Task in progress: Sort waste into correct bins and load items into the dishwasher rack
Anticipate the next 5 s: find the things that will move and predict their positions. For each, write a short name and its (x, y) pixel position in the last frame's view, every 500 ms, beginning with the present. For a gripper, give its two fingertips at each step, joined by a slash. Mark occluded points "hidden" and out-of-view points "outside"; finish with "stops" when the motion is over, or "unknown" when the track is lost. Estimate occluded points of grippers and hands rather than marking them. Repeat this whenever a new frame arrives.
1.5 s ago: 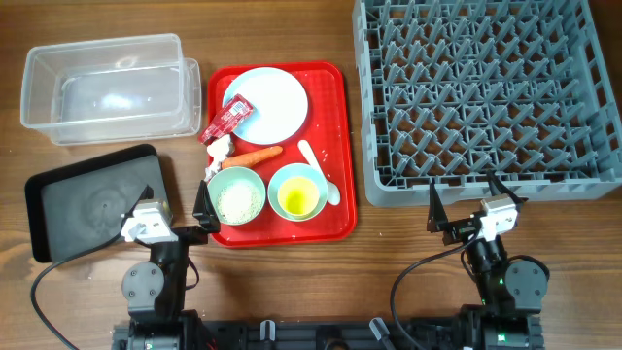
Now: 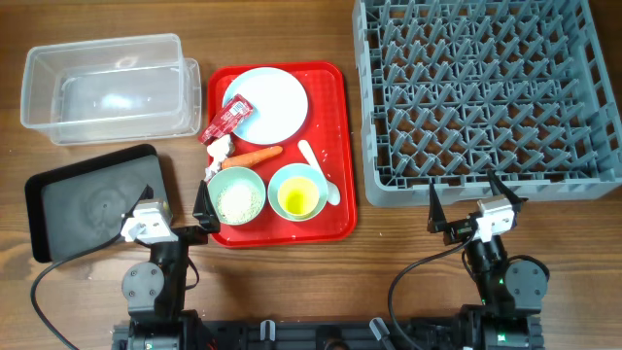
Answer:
crumpled white napkin: (219, 156) (219, 156) (219, 156) (219, 156) (219, 156) (219, 156) (219, 156) (219, 154) (219, 152) (195, 119) hidden
robot's left gripper: (151, 187)/(202, 182) (151, 188)/(201, 182) (148, 176)/(196, 164) (157, 162)/(205, 145) (173, 129)/(219, 115) (211, 138)/(246, 130) (213, 143)/(235, 138) (216, 143)/(226, 141) (221, 137)/(221, 137) (133, 72)/(138, 69) (161, 80)/(181, 72)
robot's right gripper: (433, 183)/(487, 171) (438, 180)/(493, 171) (450, 146)/(506, 140) (443, 138)/(495, 136) stops

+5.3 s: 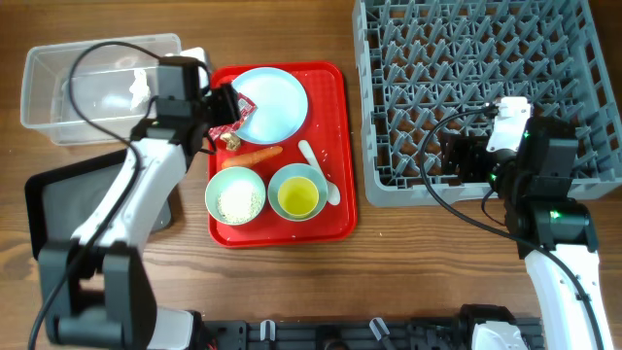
red wrapper: (230, 117) (230, 110) (191, 97) (152, 85) (120, 76) (119, 83) (118, 90) (118, 95) stops
yellow cup: (298, 196) (298, 196) (298, 196) (298, 196) (298, 196) (298, 196) (298, 196) (298, 196) (298, 196) (300, 196) (297, 170)
robot's left gripper: (208, 102)/(236, 96) (220, 124)/(241, 121) (222, 102)/(222, 102) (134, 75)/(135, 75) (133, 84)/(159, 71) (196, 145)/(231, 136) (249, 173)/(283, 167) (251, 176)/(283, 170) (265, 187)/(291, 182) (275, 194)/(299, 194) (283, 191)/(283, 191)

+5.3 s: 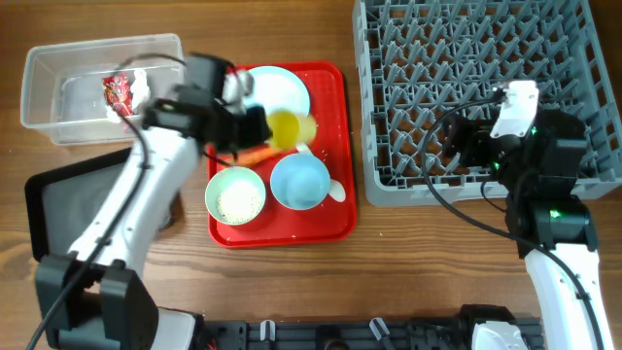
yellow cup: (291, 129) (311, 100) (351, 121) (363, 127) (366, 118) (371, 99) (376, 80) (475, 95) (551, 122) (541, 136) (535, 135)
robot's left gripper: (272, 133)/(272, 133) (291, 107)/(291, 107) (333, 127)/(333, 127) (342, 133)/(342, 133) (342, 128)/(343, 128) (332, 132)/(339, 129) (249, 126)/(266, 118) (227, 129)/(245, 121) (226, 129)/(245, 121) (225, 130)/(245, 122) (218, 138)/(243, 128)
robot's right gripper: (441, 113)/(488, 111) (384, 130)/(400, 93) (372, 141)/(376, 102) (359, 144)/(359, 105) (359, 139)/(358, 112) (358, 131)/(360, 105) (374, 90)/(391, 82) (480, 89)/(512, 99) (542, 118)/(575, 135) (523, 117)/(571, 140) (447, 84)/(484, 93)

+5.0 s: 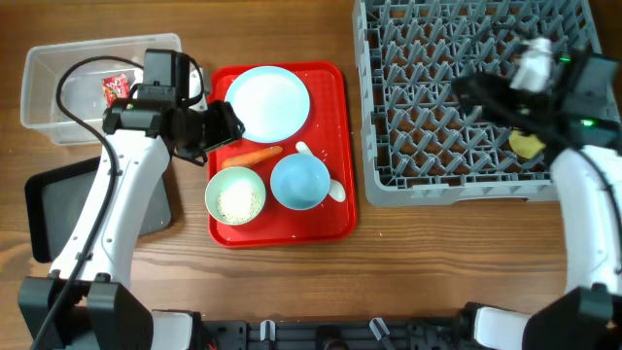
light blue bowl: (300, 182) (300, 182) (300, 182) (403, 126) (506, 70) (608, 14) (592, 39) (575, 64) (546, 91) stops
robot's left gripper: (218, 138)/(243, 128) (199, 148)/(234, 135) (196, 148)/(233, 135) (196, 148)/(233, 135) (196, 148)/(233, 135) (195, 149)/(232, 136) (195, 151)/(232, 138) (195, 151)/(232, 138) (195, 152)/(232, 138) (194, 153)/(233, 138) (170, 155)/(209, 133)
robot's right gripper: (447, 84)/(484, 93) (318, 146)/(355, 128) (309, 180)/(335, 168) (326, 164)/(326, 164) (456, 36)/(457, 36) outside (611, 71)/(611, 71) (587, 67)/(595, 68) (511, 53)/(543, 49) (372, 65)/(407, 49) (310, 164)/(338, 140)

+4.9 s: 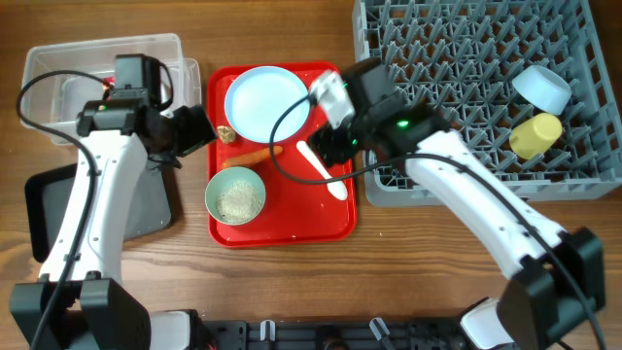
white plastic spoon: (323, 172) (323, 172) (323, 172) (323, 172) (323, 174) (324, 175) (324, 173) (324, 173) hidden hidden (378, 152)
robot's right gripper: (310, 147)/(339, 123) (316, 188)/(342, 166) (318, 199)/(341, 181) (326, 205)/(346, 191) (328, 195)/(341, 187) (332, 197)/(343, 190) (336, 195)/(340, 192) (337, 195)/(338, 194) (355, 128)/(357, 127) (384, 132)/(391, 131) (359, 79)/(380, 75)

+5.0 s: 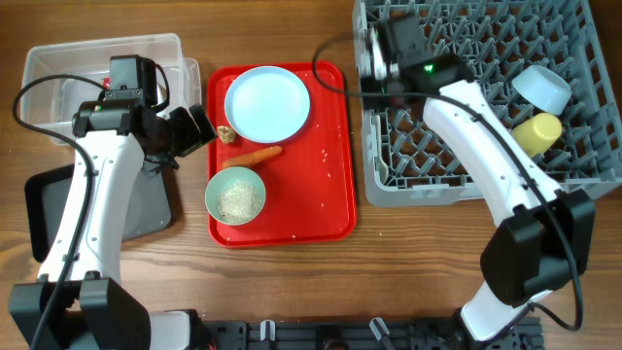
light blue plate: (267, 104) (267, 104) (269, 109) (285, 98) (341, 19) hidden hidden (462, 45) (473, 52) stops
robot's left gripper: (170, 158)/(212, 134) (170, 158)/(212, 134) (170, 158)/(212, 134) (170, 158)/(212, 134) (170, 158)/(212, 134) (170, 158)/(212, 134) (170, 158)/(212, 134) (170, 158)/(212, 134) (170, 158)/(212, 134) (171, 158)/(213, 134) (203, 177)/(249, 159)
robot's right gripper: (359, 79)/(380, 75) (293, 67)/(316, 60) (300, 107)/(315, 102) (312, 95)/(312, 95) outside (519, 11)/(520, 11) (482, 24)/(483, 23) (427, 46)/(453, 34) (335, 85)/(364, 72) (322, 112)/(350, 100) (335, 112)/(366, 100)

